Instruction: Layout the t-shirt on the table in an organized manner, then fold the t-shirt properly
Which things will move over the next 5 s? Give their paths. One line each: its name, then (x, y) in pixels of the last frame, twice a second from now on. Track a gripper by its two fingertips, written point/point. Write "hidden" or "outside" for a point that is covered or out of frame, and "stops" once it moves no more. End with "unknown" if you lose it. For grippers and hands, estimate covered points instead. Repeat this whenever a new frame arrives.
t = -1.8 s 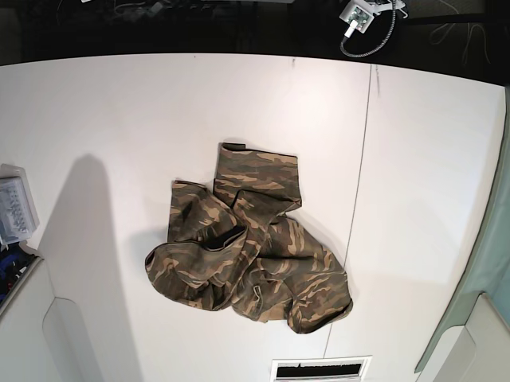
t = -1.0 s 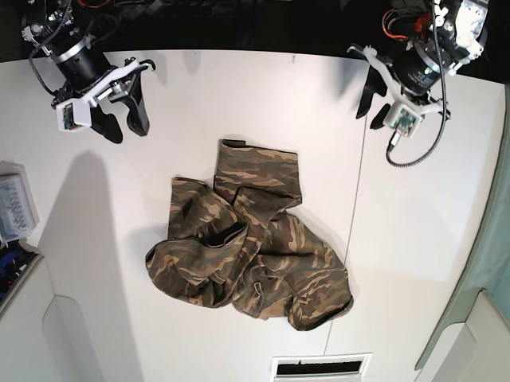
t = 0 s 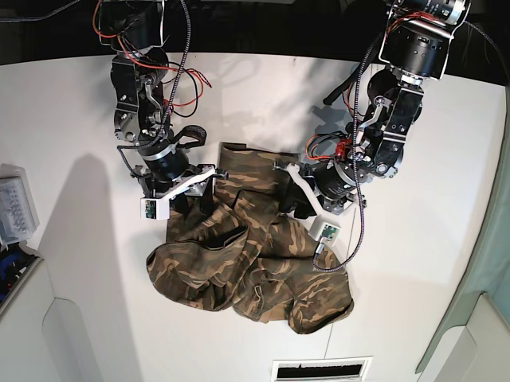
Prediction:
camouflage t-shirt: (249, 243) (249, 243) (256, 239) (287, 222) (298, 215) (298, 214) (299, 213) (299, 213) (298, 211) (287, 207) (268, 197)
robot's left gripper: (291, 214)/(276, 208) (259, 207)/(250, 203) (296, 199)/(295, 199) (374, 195)/(373, 194) (368, 197)/(367, 196) (361, 195)/(360, 194) (361, 184)/(360, 183) (361, 185)/(360, 184) (361, 184)/(360, 183) (374, 185)/(373, 184) (379, 236)/(379, 234)
robot's right gripper: (211, 215)/(191, 214) (209, 223)/(196, 223) (199, 228)/(199, 228) (131, 186)/(131, 186) (120, 175)/(108, 173) (270, 190)/(247, 193) (276, 181)/(254, 182) (268, 189)/(245, 189) (269, 211)/(268, 211) (193, 240)/(192, 240) (29, 219)/(28, 219)

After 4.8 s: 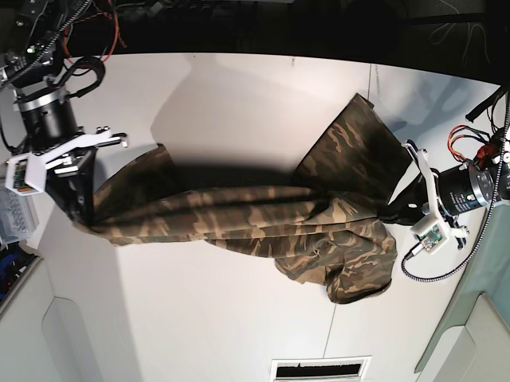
camouflage t-shirt: (273, 204) (260, 187) (248, 170) (235, 153) (235, 153) (235, 153) (234, 153) (234, 154) (241, 154) (237, 153) (228, 170)
robot's left gripper: (377, 214)/(377, 213) (394, 275)/(393, 274) (373, 192)/(373, 190) (340, 121)/(332, 107) (366, 154)/(356, 142) (384, 181)/(362, 166) (350, 166)/(336, 160) (372, 188)/(371, 187) (367, 169)/(365, 168) (356, 150)/(354, 148) (353, 140)/(351, 138)
robot's right gripper: (90, 226)/(89, 226) outside (0, 173)/outside (23, 140)/(20, 138) (179, 168)/(166, 168) (278, 240)/(252, 246) (271, 215)/(262, 218) (242, 281)/(242, 281) (307, 229)/(278, 239) (303, 216)/(301, 217) (250, 256)/(247, 257)

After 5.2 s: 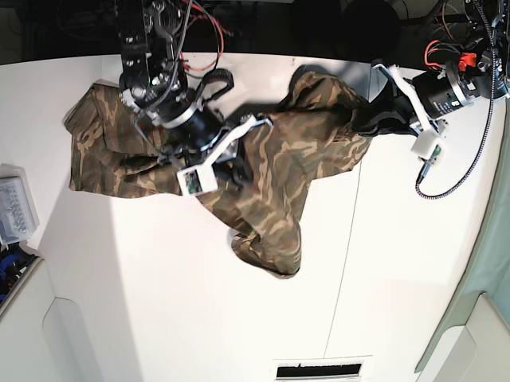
camouflage t-shirt: (222, 151) (223, 147) (225, 144) (225, 144) (210, 151) (201, 139) (205, 135) (205, 133) (206, 131) (212, 130) (220, 128)
robot's left gripper: (353, 128)/(351, 126) (377, 153)/(370, 148) (388, 162)/(374, 152) (360, 133)/(342, 124) (407, 162)/(406, 162) (367, 179)/(363, 176) (353, 180)/(344, 175) (345, 220)/(330, 210) (302, 208)/(283, 197) (315, 211)/(295, 200) (343, 219)/(324, 210)
robot's right gripper: (253, 186)/(250, 187) (262, 201)/(231, 208) (256, 223)/(229, 228) (255, 198)/(250, 199) (217, 233)/(215, 233) (220, 186)/(217, 186) (268, 145)/(242, 154) (185, 188)/(158, 192) (223, 141)/(203, 145) (279, 149)/(278, 150) (335, 118)/(314, 134)

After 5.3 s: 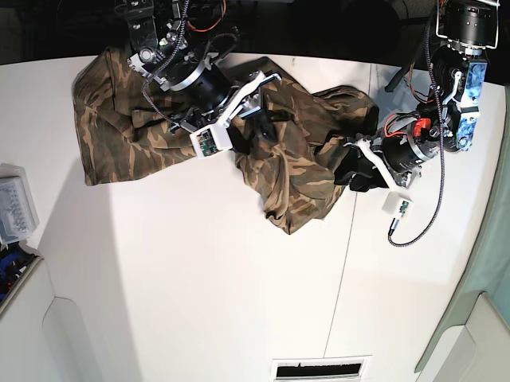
camouflage t-shirt: (225, 127) (225, 131) (195, 148) (119, 166) (94, 163) (95, 163) (97, 163) (111, 163) (153, 162) (196, 162) (219, 163)
robot's left gripper: (348, 190)/(330, 183) (316, 186)/(311, 184) (346, 229)/(346, 229) (348, 217)/(347, 216) (336, 201)/(327, 196) (257, 199)/(242, 184) (220, 178)/(205, 159) (230, 176)/(215, 157) (291, 174)/(277, 156) (364, 197)/(347, 185) (414, 224)/(397, 220)
robot's right gripper: (282, 142)/(260, 152) (271, 135)/(268, 137) (193, 206)/(189, 207) (82, 205)/(51, 204) (73, 178)/(44, 173) (38, 154)/(18, 140) (47, 176)/(31, 164) (63, 211)/(63, 211) (242, 255)/(240, 255) (335, 186)/(305, 210) (173, 240)/(142, 239)

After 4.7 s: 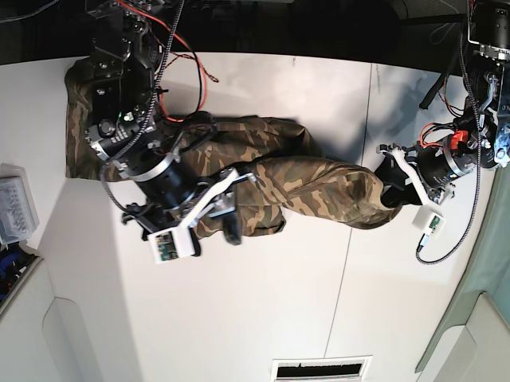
camouflage t-shirt: (215, 162) (223, 165) (223, 164) (223, 163) (226, 152) (237, 143) (249, 137) (249, 138) (249, 140) (252, 147) (258, 157)
robot's left gripper: (379, 203)/(361, 194) (398, 218)/(381, 212) (371, 199)/(353, 191) (382, 183)/(364, 179) (390, 196)/(374, 194) (415, 199)/(400, 197) (405, 233)/(390, 227) (392, 216)/(377, 211) (389, 188)/(373, 185) (386, 198)/(369, 193) (393, 198)/(376, 194)
robot's right gripper: (246, 244)/(212, 254) (153, 212)/(126, 207) (200, 212)/(177, 203) (208, 218)/(208, 217) (228, 189)/(228, 189) (332, 83)/(313, 102) (192, 169)/(152, 177) (95, 159)/(68, 148) (99, 169)/(98, 168) (83, 227)/(82, 227) (31, 149)/(30, 149)

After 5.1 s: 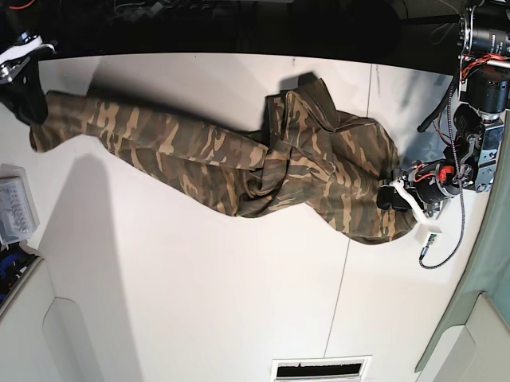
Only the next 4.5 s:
camouflage t-shirt: (259, 159) (249, 142) (249, 142) (234, 156) (238, 177) (247, 185) (247, 185) (247, 185) (248, 185) (251, 176)
robot's left gripper: (393, 198)/(376, 195) (392, 198)/(375, 195) (390, 196)/(373, 193) (389, 195)/(372, 191) (389, 193)/(372, 189) (389, 192)/(372, 188) (388, 190)/(371, 186) (387, 187)/(371, 183) (387, 187)/(371, 183) (391, 183)/(374, 179)
robot's right gripper: (42, 121)/(41, 121) (56, 125)/(44, 121) (62, 125)/(44, 115) (82, 141)/(82, 141) (5, 238)/outside (54, 179)/(31, 169) (58, 192)/(40, 175) (67, 214)/(51, 196) (67, 212)/(67, 211) (30, 203)/(30, 203)

